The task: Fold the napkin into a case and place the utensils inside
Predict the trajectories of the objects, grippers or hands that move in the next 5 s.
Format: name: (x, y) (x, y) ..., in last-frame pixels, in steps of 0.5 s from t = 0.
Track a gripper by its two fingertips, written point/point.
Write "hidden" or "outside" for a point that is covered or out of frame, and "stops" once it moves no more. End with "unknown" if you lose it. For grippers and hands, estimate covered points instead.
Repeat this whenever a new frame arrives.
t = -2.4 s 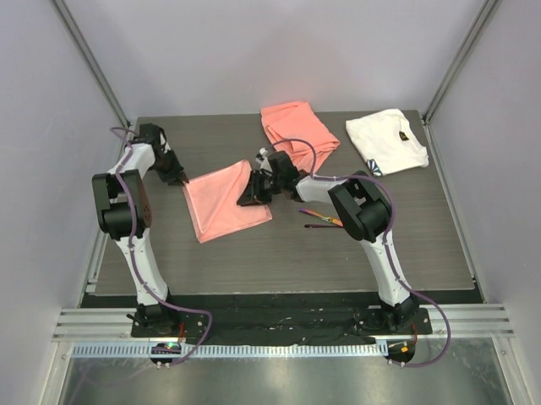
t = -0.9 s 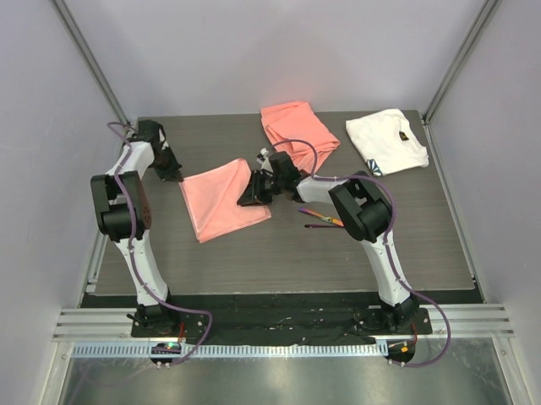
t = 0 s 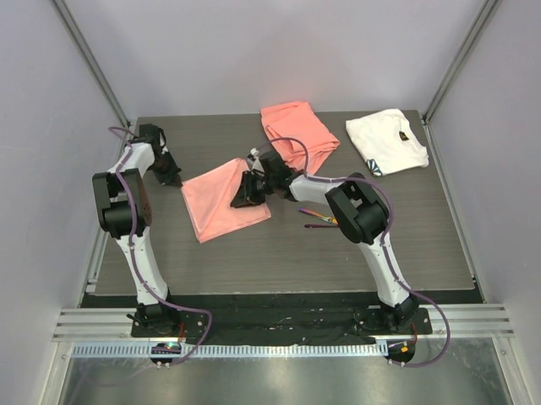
robot's left gripper: (181, 185)/(181, 185) (180, 185)/(180, 185) (180, 185)/(180, 185) (179, 186)/(179, 186) (175, 188)/(185, 181) (193, 198)/(193, 198) (210, 219)/(210, 219) (205, 229)/(205, 229) (204, 231)/(211, 223) (204, 232)/(214, 219) (201, 235)/(215, 217)
robot's right gripper: (231, 206)/(234, 207) (196, 209)/(199, 209) (194, 226)/(196, 227) (199, 237)/(201, 238) (205, 232)/(208, 232) (211, 188)/(213, 188) (205, 206)/(206, 206) (204, 217)/(206, 218) (211, 198)/(219, 202) (221, 169)/(230, 175) (227, 166)/(239, 171)

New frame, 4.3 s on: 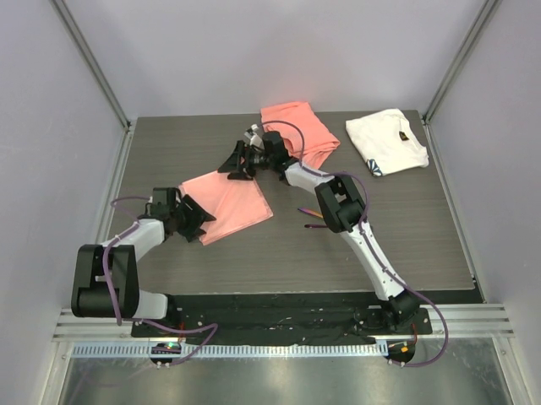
robot's left gripper: (204, 232)/(214, 219) (202, 235)/(216, 216) (201, 217)/(207, 209) (203, 241)/(208, 235) (203, 241)/(207, 236) (199, 241)/(204, 234) (188, 221)/(201, 205) (194, 228)/(204, 214) (188, 232)/(199, 219) (183, 215)/(195, 201) (179, 211)/(190, 196)
robot's right gripper: (219, 172)/(229, 178) (228, 164)/(239, 170) (199, 191)/(211, 197) (205, 198)/(216, 204) (221, 173)/(232, 178) (228, 157)/(240, 161) (236, 151)/(252, 156) (241, 215)/(257, 214) (256, 229)/(272, 228) (264, 208)/(274, 210) (260, 179)/(270, 179)

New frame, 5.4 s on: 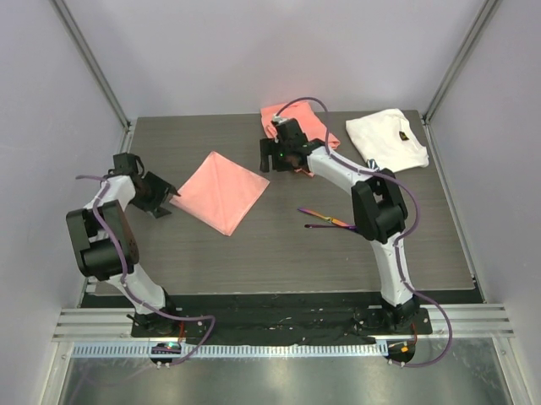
pink satin napkin: (221, 192) (221, 192) (221, 192) (221, 192) (221, 192) (221, 192) (221, 191) (221, 191) (224, 193) (214, 206) (170, 228)
robot's left gripper: (170, 211)/(178, 196) (171, 203)/(178, 190) (172, 204)/(179, 194) (171, 203)/(176, 198) (173, 201)/(173, 201) (173, 200)/(174, 200) (173, 199)/(174, 199) (173, 198)/(174, 198) (175, 196)/(175, 196) (164, 194)/(164, 194) (130, 195)/(130, 195)
robot's right gripper: (260, 170)/(281, 168) (234, 204)/(254, 195) (233, 206)/(252, 196) (229, 212)/(248, 199) (217, 238)/(229, 218) (225, 234)/(230, 225) (227, 232)/(231, 225) (228, 227)/(229, 225) (226, 231)/(227, 230) (213, 242)/(213, 242) (184, 258)/(185, 257)

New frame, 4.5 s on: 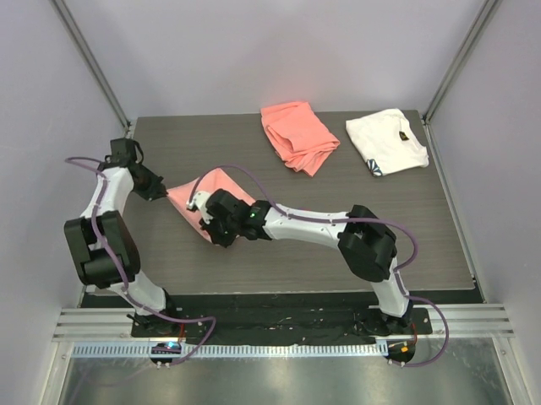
pink satin napkin: (216, 205) (172, 228) (149, 235) (187, 231) (201, 218) (211, 191) (211, 190) (211, 192) (208, 204) (209, 207) (211, 209)
robot's left gripper: (165, 194)/(165, 193) (132, 197)/(132, 197) (118, 184)/(118, 184) (183, 175)/(183, 175) (203, 167)/(203, 167) (208, 143)/(217, 134) (198, 149)/(209, 139) (202, 183)/(204, 181) (207, 180)/(210, 178) (234, 207)/(245, 205) (233, 222)/(244, 220)
robot's right gripper: (214, 241)/(214, 240) (187, 257)/(187, 256) (163, 259)/(163, 259) (212, 228)/(212, 228) (234, 216)/(234, 216) (253, 201)/(261, 201) (252, 170)/(264, 167) (249, 179)/(253, 178) (240, 227)/(244, 227) (251, 161)/(261, 162) (251, 181)/(256, 182)

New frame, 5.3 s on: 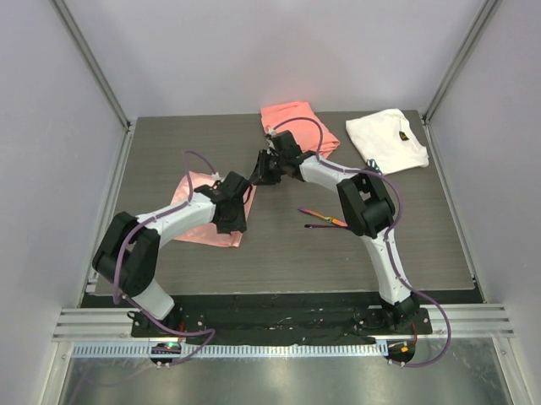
robot's left gripper: (231, 232)/(242, 230) (234, 237)/(243, 236) (235, 239)/(241, 239) (233, 241)/(244, 240) (232, 242)/(242, 241) (229, 241)/(239, 240) (232, 244)/(234, 244) (229, 239)/(229, 239) (229, 244)/(229, 244) (231, 244)/(239, 245) (227, 250)/(236, 251)

